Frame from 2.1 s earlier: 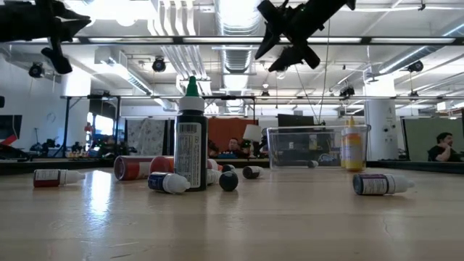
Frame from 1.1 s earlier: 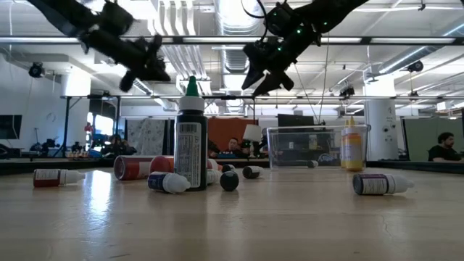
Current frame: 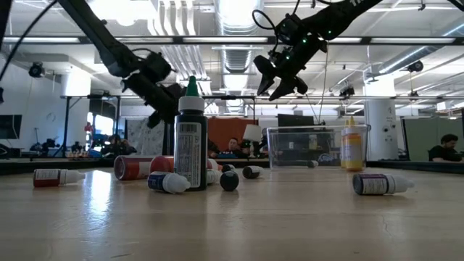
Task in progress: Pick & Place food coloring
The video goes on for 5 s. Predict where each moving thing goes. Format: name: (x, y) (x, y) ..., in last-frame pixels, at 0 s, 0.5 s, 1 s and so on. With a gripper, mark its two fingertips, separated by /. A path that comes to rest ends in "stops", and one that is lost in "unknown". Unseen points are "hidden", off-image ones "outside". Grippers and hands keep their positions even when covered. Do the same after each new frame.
small olive-green dropper bottle: hidden hidden hidden hidden hidden hidden hidden hidden (264, 91) (276, 123) (304, 165)
robot's left gripper: (193, 128)/(193, 128) (188, 152)/(188, 152) (184, 162)/(184, 162) (188, 157)/(189, 158) (186, 167)/(186, 169) (193, 167)/(193, 169) (194, 169)/(194, 169) (238, 95)/(239, 94) (272, 90)/(272, 88) (283, 126)/(284, 124) (260, 119)/(262, 116)
robot's right gripper: (257, 95)/(268, 100) (258, 96)/(268, 101) (260, 101)/(270, 106) (261, 103)/(272, 107) (262, 103)/(273, 107) (265, 107)/(276, 110) (265, 107)/(276, 111) (264, 101)/(275, 104) (274, 79)/(285, 83) (264, 59)/(274, 66) (272, 53)/(282, 61)

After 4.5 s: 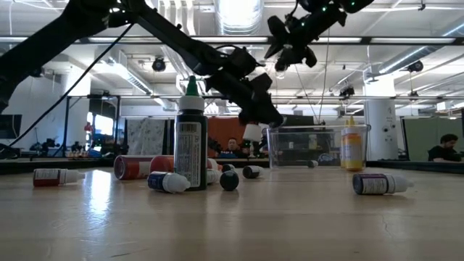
small olive-green dropper bottle: (276, 123) (304, 165) stops
small dark dropper bottle: hidden hidden hidden hidden hidden hidden hidden (273, 104) (288, 153) (291, 163) (291, 163)
robot's left gripper: (283, 126)/(284, 124) (260, 119)/(262, 116) (205, 140)/(202, 141) (206, 158)/(203, 161) (205, 170)/(202, 173) (206, 171)/(206, 171) (242, 96)/(242, 95) (274, 105)/(277, 102) (244, 105)/(245, 100) (201, 106)/(204, 100) (178, 99)/(180, 90)
robot's right gripper: (264, 59)/(274, 66) (272, 53)/(282, 61) (266, 53)/(277, 62) (268, 54)/(279, 62) (270, 57)/(282, 64) (271, 59)/(283, 66) (272, 59)/(284, 65) (268, 52)/(280, 60) (282, 63)/(293, 70) (311, 84)/(313, 92) (390, 112)/(369, 125)

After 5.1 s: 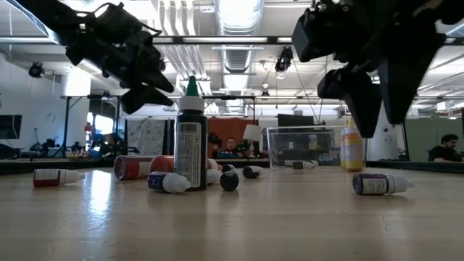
small purple dropper bottle: (382, 184) (382, 184) (382, 184) (379, 184) (352, 171) (309, 119) (295, 132) (297, 162) stops
robot's left gripper: (174, 101)/(176, 91) (167, 109)/(169, 99) (167, 110)/(170, 101) (167, 111)/(170, 102) (167, 112)/(171, 102) (161, 118)/(165, 109) (161, 118)/(165, 109) (161, 118)/(164, 109) (166, 113)/(169, 104) (151, 132)/(157, 123) (157, 138)/(163, 133)
robot's right gripper: (396, 123)/(370, 135) (404, 171)/(378, 171) (404, 186)/(383, 181) (410, 197)/(389, 192) (370, 186)/(367, 185) (287, 99)/(290, 99) (299, 105)/(306, 106) (273, 88)/(281, 93) (268, 131)/(264, 130) (255, 127)/(256, 128) (280, 118)/(286, 122)

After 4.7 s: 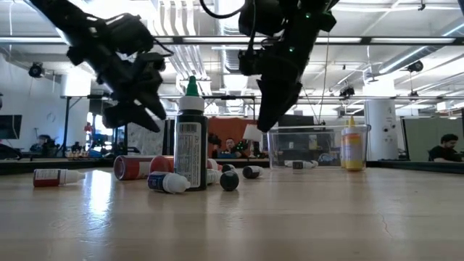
large red squeeze bottle: (145, 167) (145, 167) (145, 167) (144, 168) (143, 167) (149, 164) (254, 70) (268, 91) (276, 111) (278, 130) (278, 137)
robot's left gripper: (163, 128)/(169, 119) (161, 142)/(167, 138) (170, 149)/(179, 145) (170, 164)/(180, 161) (165, 176)/(174, 175) (180, 164)/(187, 163) (263, 58)/(268, 55) (272, 79)/(277, 76) (288, 100)/(292, 97) (283, 119)/(288, 115) (279, 127)/(284, 123)
robot's right gripper: (261, 129)/(265, 131) (296, 111)/(302, 115) (336, 141)/(338, 140) (345, 137)/(347, 139) (342, 132)/(345, 134) (311, 108)/(319, 112) (313, 70)/(322, 74) (317, 62)/(327, 67) (313, 78)/(324, 82) (311, 82)/(322, 86) (311, 82)/(323, 86)

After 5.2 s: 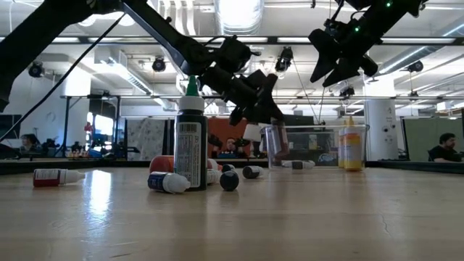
large red squeeze bottle: (279, 136) (285, 137) (278, 136) (276, 142) (278, 142) (279, 144) stops
robot's left gripper: (280, 123)/(285, 120) (285, 122)/(289, 120) (280, 120)/(284, 119) (278, 126)/(282, 125) (279, 126)/(283, 124) (282, 131)/(286, 130) (280, 132)/(284, 131) (279, 130)/(284, 129) (277, 131)/(283, 129) (272, 110)/(279, 108) (225, 108)/(227, 107)

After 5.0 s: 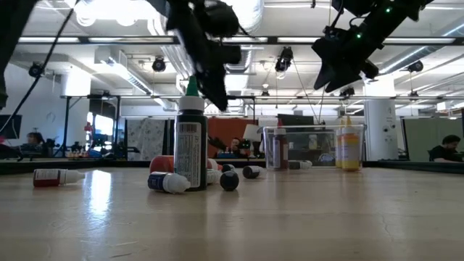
large green-tipped squeeze bottle: (191, 139) (191, 139) (191, 139) (192, 139) (192, 139) (193, 139) (194, 139) (209, 117) (233, 81) (273, 89) (278, 112)
robot's left gripper: (225, 108)/(227, 107) (191, 87)/(180, 83) (192, 99)/(182, 94) (195, 100)/(183, 93) (198, 99)/(184, 91) (207, 97)/(192, 88) (210, 104)/(197, 97) (205, 104)/(200, 100) (237, 63)/(238, 60) (270, 76)/(273, 74) (278, 106)/(282, 105)
robot's right gripper: (315, 89)/(326, 91) (316, 92)/(324, 94) (316, 92)/(324, 94) (316, 92)/(324, 94) (316, 92)/(324, 94) (316, 92)/(324, 95) (316, 92)/(324, 94) (315, 91)/(323, 93) (315, 80)/(322, 82) (318, 77)/(326, 79) (321, 79)/(331, 82)

